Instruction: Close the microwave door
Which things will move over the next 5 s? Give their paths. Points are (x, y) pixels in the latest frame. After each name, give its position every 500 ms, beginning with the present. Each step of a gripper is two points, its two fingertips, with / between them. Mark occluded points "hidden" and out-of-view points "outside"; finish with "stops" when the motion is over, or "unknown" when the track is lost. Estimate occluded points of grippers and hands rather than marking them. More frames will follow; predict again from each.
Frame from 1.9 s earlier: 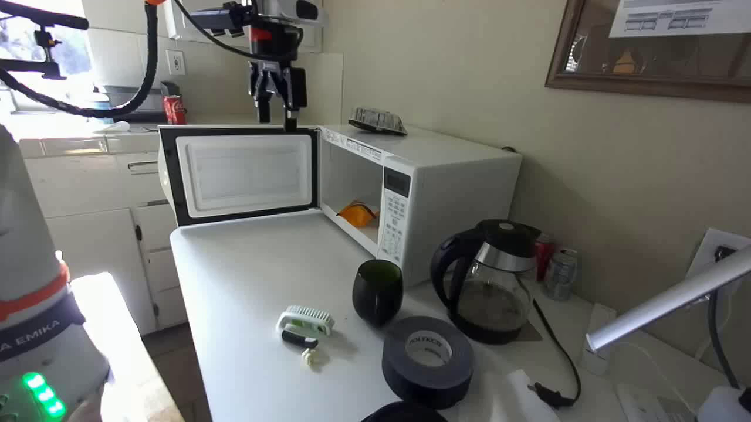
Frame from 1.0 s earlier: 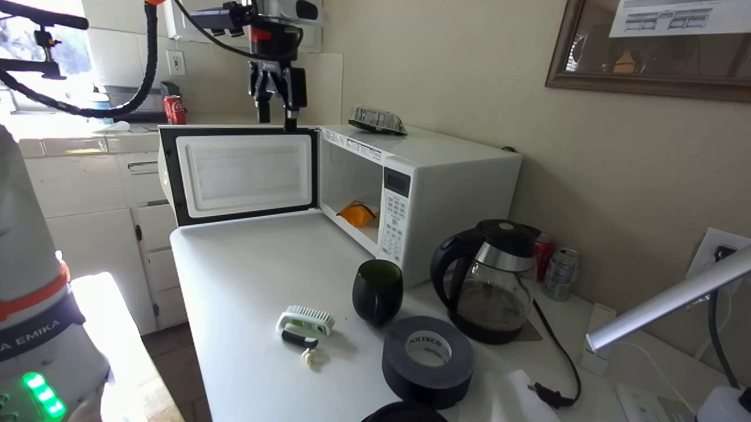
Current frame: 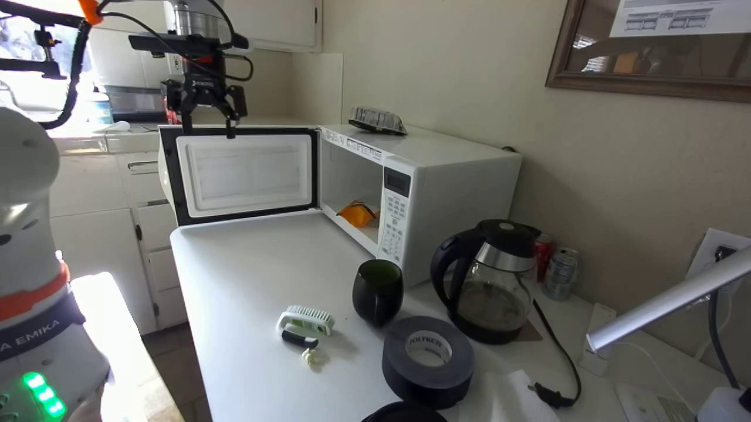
gripper: (232, 139)/(192, 135) (225, 138)/(183, 133) (212, 134)/(182, 129) (192, 119)/(173, 113) (193, 117)/(176, 110) (186, 133)/(172, 126) (185, 128)/(171, 118) (192, 139)/(181, 131) (209, 122)/(201, 121) (218, 96)/(214, 98) (208, 115)/(200, 114)

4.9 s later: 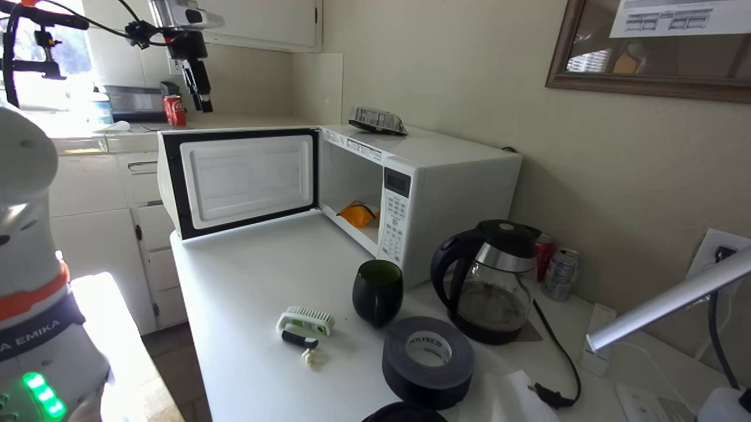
white microwave door: (241, 178) (241, 177) (241, 177) (241, 176) (241, 177) (241, 178) (244, 181) (252, 188) (267, 193) stops
gripper: (211, 112)/(204, 110) (191, 134)/(177, 131) (190, 133)/(172, 130) (185, 127)/(166, 124) (192, 140)/(174, 134) (200, 137)/(185, 134) (215, 136)/(205, 134) (231, 137)/(227, 137) (253, 133)/(255, 135) (262, 122)/(267, 123) (218, 130)/(226, 119)

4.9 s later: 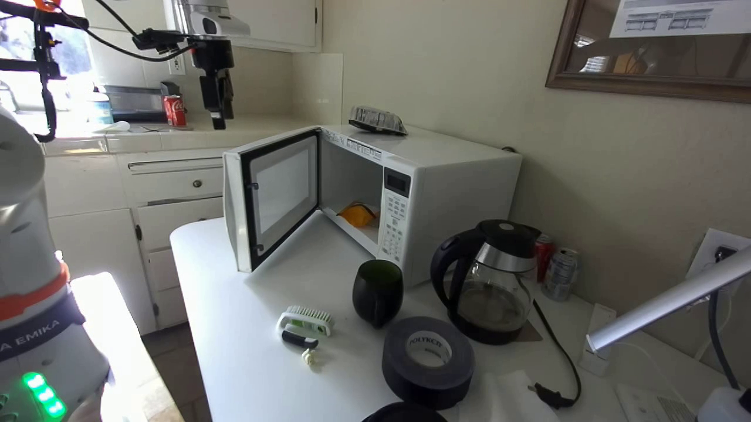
white microwave door: (270, 193) (264, 192) (280, 196) (302, 200) (325, 199) (334, 198) (336, 197) (338, 197) (346, 195) stops
gripper: (223, 129)/(230, 120) (216, 146)/(225, 131) (242, 154)/(249, 140) (283, 158)/(288, 145) (309, 171)/(310, 159) (314, 172)/(308, 163) (318, 170)/(312, 162) (347, 171)/(335, 162) (367, 173)/(351, 166) (366, 178)/(349, 172) (374, 177)/(355, 171)

